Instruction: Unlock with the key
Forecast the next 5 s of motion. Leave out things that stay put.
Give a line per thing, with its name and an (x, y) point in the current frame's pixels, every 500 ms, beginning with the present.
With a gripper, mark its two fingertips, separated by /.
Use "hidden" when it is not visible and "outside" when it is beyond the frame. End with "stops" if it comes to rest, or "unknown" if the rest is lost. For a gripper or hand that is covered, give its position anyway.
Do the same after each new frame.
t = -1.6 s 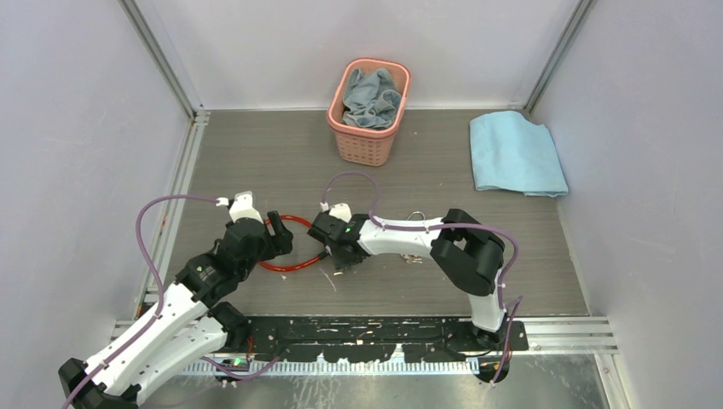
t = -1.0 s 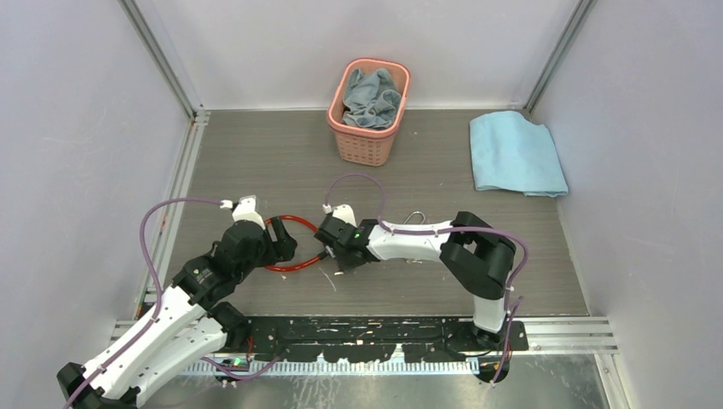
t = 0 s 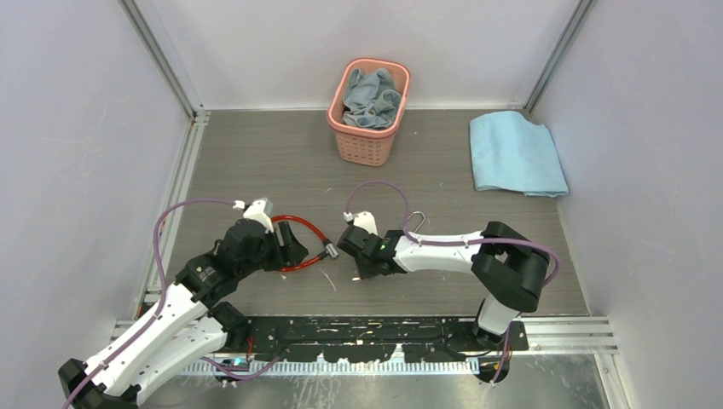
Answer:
robot's left gripper: (287, 253)/(306, 250) (287, 253)/(306, 250) (288, 253)/(306, 250) (288, 253)/(307, 250) (293, 253)/(311, 250) (308, 247)/(321, 243) (330, 235)/(339, 231) (337, 239)/(343, 236) (340, 241)/(344, 239) stops
robot's right gripper: (364, 270)/(369, 268) (363, 268)/(369, 266) (363, 268)/(369, 266) (363, 265)/(369, 263) (362, 262)/(368, 259) (351, 255)/(357, 251) (345, 257)/(350, 253) stops

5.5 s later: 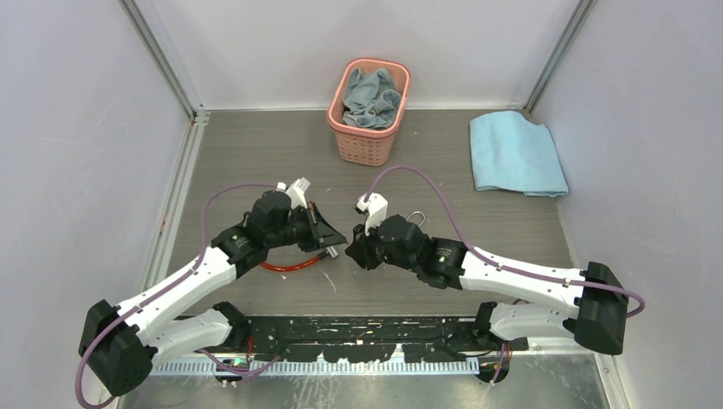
small metal keys on a ring: hidden (345, 238) (343, 231) (343, 203) (340, 187) stops
robot's left gripper: (345, 240)/(345, 239) (339, 234)/(340, 234) (335, 221)/(335, 221) (331, 193)/(332, 193) (329, 178)/(330, 179) stops
robot's right gripper: (346, 250)/(350, 247) (345, 244)/(364, 232) (354, 226)/(373, 216) (355, 189)/(365, 184) (347, 187)/(351, 182) (344, 184)/(348, 179) stops

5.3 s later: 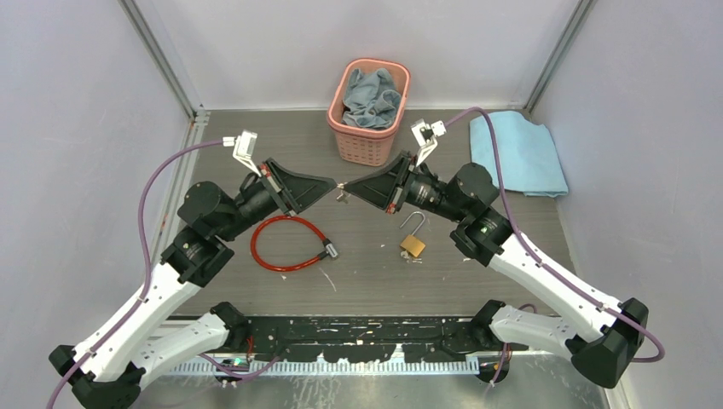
small metal keys on a ring: (341, 192) (356, 212) (374, 225) (387, 238) (392, 245) (396, 248) stops
robot's left gripper: (335, 180)/(335, 181) (324, 194)/(335, 196) (306, 228)/(323, 231) (297, 255)/(318, 258) (297, 265)/(318, 269) (303, 266)/(322, 271) (312, 258)/(328, 264) (309, 241)/(328, 248) (307, 242)/(325, 248) (310, 240)/(326, 245) (322, 240)/(332, 243)
robot's right gripper: (345, 186)/(345, 185) (360, 206)/(360, 206) (379, 221)/(379, 221) (393, 235)/(393, 235) (396, 241)/(396, 241) (399, 241)/(399, 241) stops

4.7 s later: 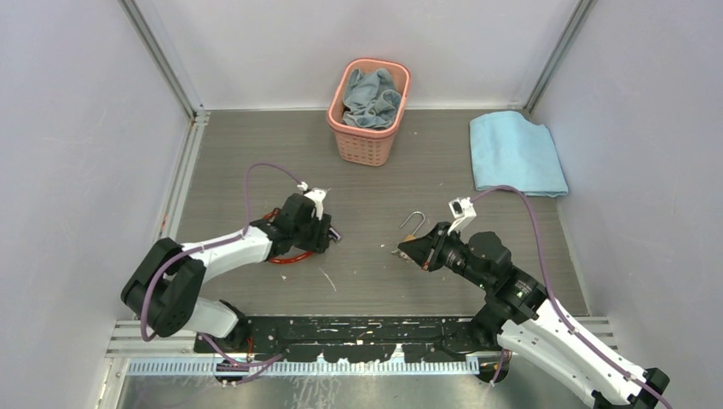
small metal keys on a ring: (398, 251) (400, 251) (400, 253) (401, 254) (398, 256) (387, 258) (378, 256) (363, 256) (353, 253) (349, 247) (347, 244)
red cable lock: (297, 235) (297, 236) (299, 242) (300, 248) (301, 252) stops
robot's left gripper: (314, 240)/(328, 244) (324, 240)/(332, 243) (334, 238)/(336, 239) (329, 249)/(332, 250) (331, 248)/(333, 249) (330, 248)/(332, 249) stops
robot's right gripper: (400, 245)/(400, 245) (402, 244)/(403, 244) (406, 246)/(406, 245) (407, 248)/(408, 248) (400, 252)/(401, 252) (390, 253)/(390, 253) (382, 251)/(383, 252) (367, 254)/(367, 254) (355, 248)/(356, 248) (353, 244)/(354, 244) (350, 242)/(351, 242)

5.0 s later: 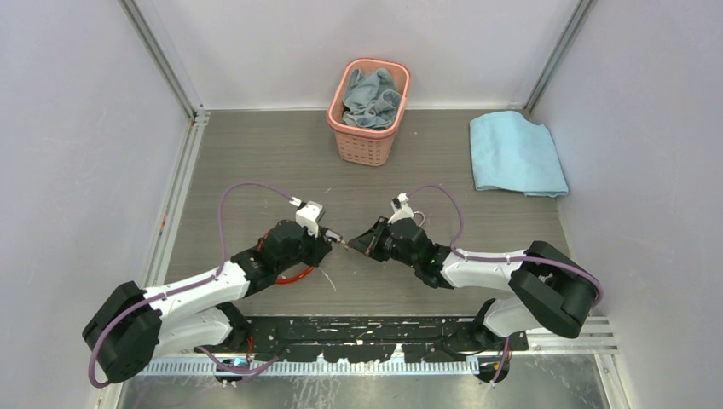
robot's left gripper: (326, 244)/(329, 246) (329, 243)/(331, 244) (329, 242)/(331, 243) (329, 242)/(331, 243) (329, 242)/(332, 243) (331, 243)/(333, 244) (332, 246)/(335, 247) (336, 252)/(338, 254) stops
robot's right gripper: (350, 242)/(351, 243) (351, 239)/(352, 240) (351, 239)/(351, 240) (351, 239)/(351, 239) (349, 238)/(349, 238) (346, 238)/(347, 238) (348, 241)/(348, 241) (350, 247)/(351, 247) (351, 250)/(354, 250) (349, 250)/(357, 250) (355, 250)/(364, 250)

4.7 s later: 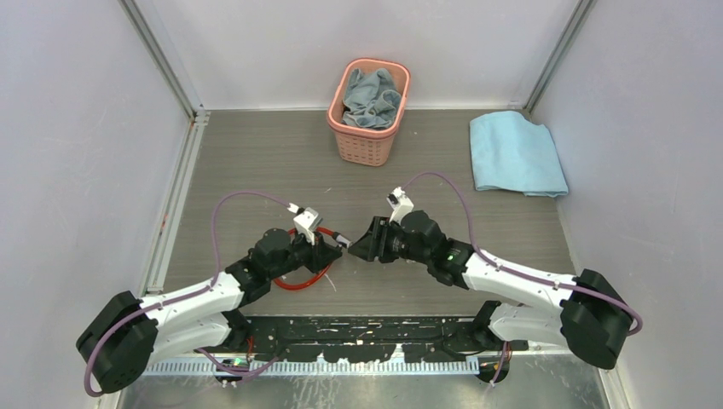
small metal keys on a ring: (348, 247) (351, 249) (350, 250) (347, 248) (342, 242) (337, 228) (335, 218) (333, 215) (328, 222) (326, 228) (333, 227)
red cable lock: (306, 258) (307, 258) (307, 258) (307, 256) (307, 248) (312, 235) (316, 227) (317, 223) (310, 229) stops
robot's left gripper: (338, 250)/(340, 251) (338, 250)/(340, 251) (338, 250)/(340, 252) (338, 249)/(340, 251) (333, 240)/(335, 241) (330, 226)/(332, 227) (331, 215)/(333, 216) (331, 214)/(333, 216) (323, 221)/(326, 223) stops
robot's right gripper: (349, 249)/(361, 249) (355, 250)/(361, 250) (353, 248)/(357, 248) (352, 247)/(352, 248) (347, 237)/(347, 237) (344, 222)/(344, 222) (342, 206)/(342, 207) (340, 208)/(340, 209) (332, 221)/(332, 222) (331, 226)/(331, 226) (336, 221)/(336, 222)

